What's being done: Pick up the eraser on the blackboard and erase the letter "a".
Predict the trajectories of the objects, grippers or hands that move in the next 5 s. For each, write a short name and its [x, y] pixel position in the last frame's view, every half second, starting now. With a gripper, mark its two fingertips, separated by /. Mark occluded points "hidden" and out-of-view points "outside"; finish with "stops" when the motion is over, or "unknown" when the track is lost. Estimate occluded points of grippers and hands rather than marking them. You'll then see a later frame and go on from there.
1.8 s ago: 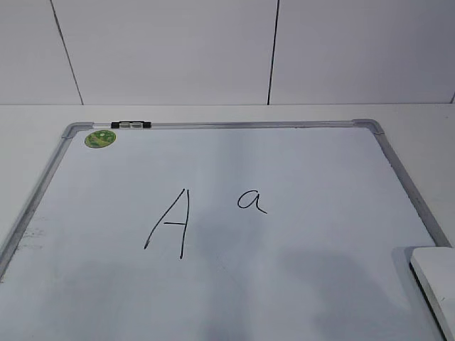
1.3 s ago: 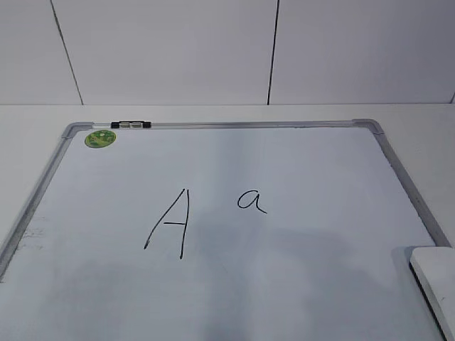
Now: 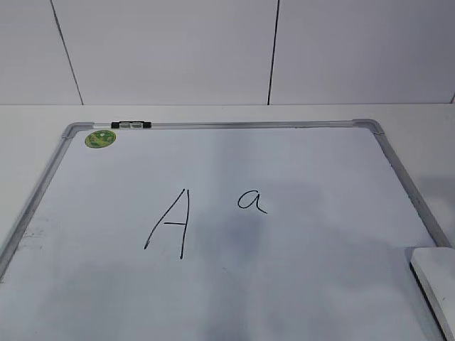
robot's right gripper: outside outside outside [450, 314]/outside [440, 312]/outside [435, 308]/outside [431, 309]/outside [430, 313]/outside [432, 313]/outside [432, 313]/outside [432, 305]/outside

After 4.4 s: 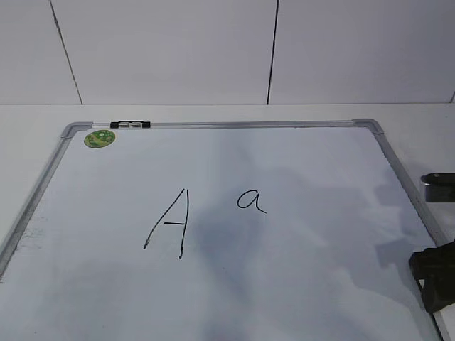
white board eraser: [452, 295] [452, 295] [454, 254] [432, 208] [402, 219] [393, 226] [379, 215] [374, 214] [369, 213] [366, 213] [365, 214]
robot's left gripper: outside outside outside outside outside outside outside outside [14, 170]/[31, 168] [38, 201]/[54, 198] [42, 215]/[58, 213]
robot's right gripper: [432, 313]/outside [431, 311]/outside [440, 264]/outside [409, 206]/outside [375, 221]/[422, 211] [366, 227]/[412, 216] [350, 211]/[395, 201] [340, 213]/[385, 204] stops

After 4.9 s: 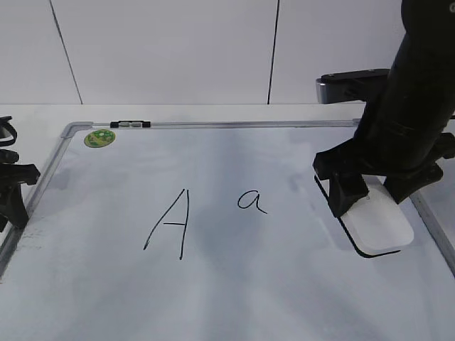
white board eraser: [365, 214] [364, 214] [362, 214] [334, 215] [307, 215] [287, 216] [281, 220] [272, 224] [271, 218] [274, 208] [267, 211]
robot's left gripper: [42, 216]/[58, 213] [46, 214]/[56, 212] [51, 213]/[53, 213] stops
robot's right gripper: [338, 213]/[382, 203] [337, 213]/[382, 203] [337, 213]/[381, 203] [306, 203]/[346, 194] [269, 204]/[305, 194] [265, 220]/[300, 208] [262, 221]/[298, 210] [245, 231]/[280, 217] [256, 215]/[290, 202] [256, 209]/[290, 198] [238, 220]/[272, 206]

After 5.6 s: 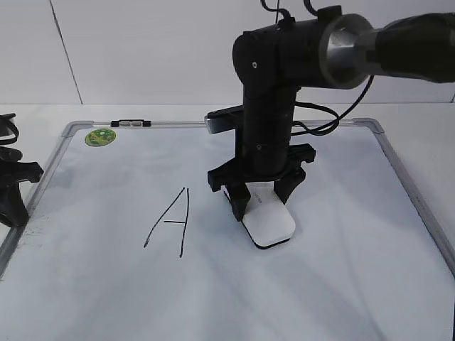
white board eraser: [260, 215] [277, 204] [303, 150] [356, 137] [424, 151] [437, 177] [426, 203] [415, 210] [406, 213] [408, 211] [411, 210]
robot's right gripper: [242, 217]/[276, 204] [260, 205]/[295, 196] [281, 153]/[319, 143] [325, 121]/[368, 109] [407, 149]/outside [414, 177]/outside [402, 206]/[446, 201] [394, 226]/[437, 221] [382, 214]/[422, 210] [381, 211]/[421, 208] [393, 210]/[433, 204]

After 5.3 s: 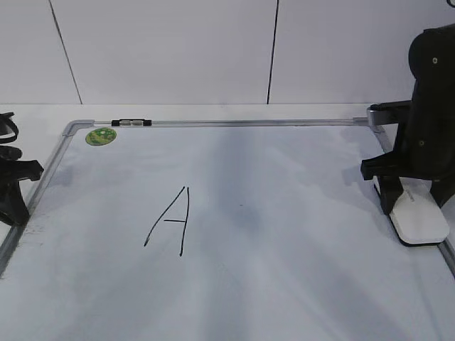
robot's left gripper: [56, 210]/[58, 209] [56, 209]/[59, 209] [56, 209]/[59, 208] [57, 208]/[59, 208] [57, 208]/[61, 207] [50, 200]/[70, 196] [32, 139]/[54, 135] [12, 104]/[35, 98] outside/[8, 56] outside outside
robot's right gripper: [391, 211]/[432, 206] [389, 216]/[430, 212] [387, 216]/[430, 213] [384, 219]/[434, 216] [382, 189]/[432, 186] [382, 183]/[432, 180] [384, 169]/[432, 167] [419, 101]/outside outside outside outside

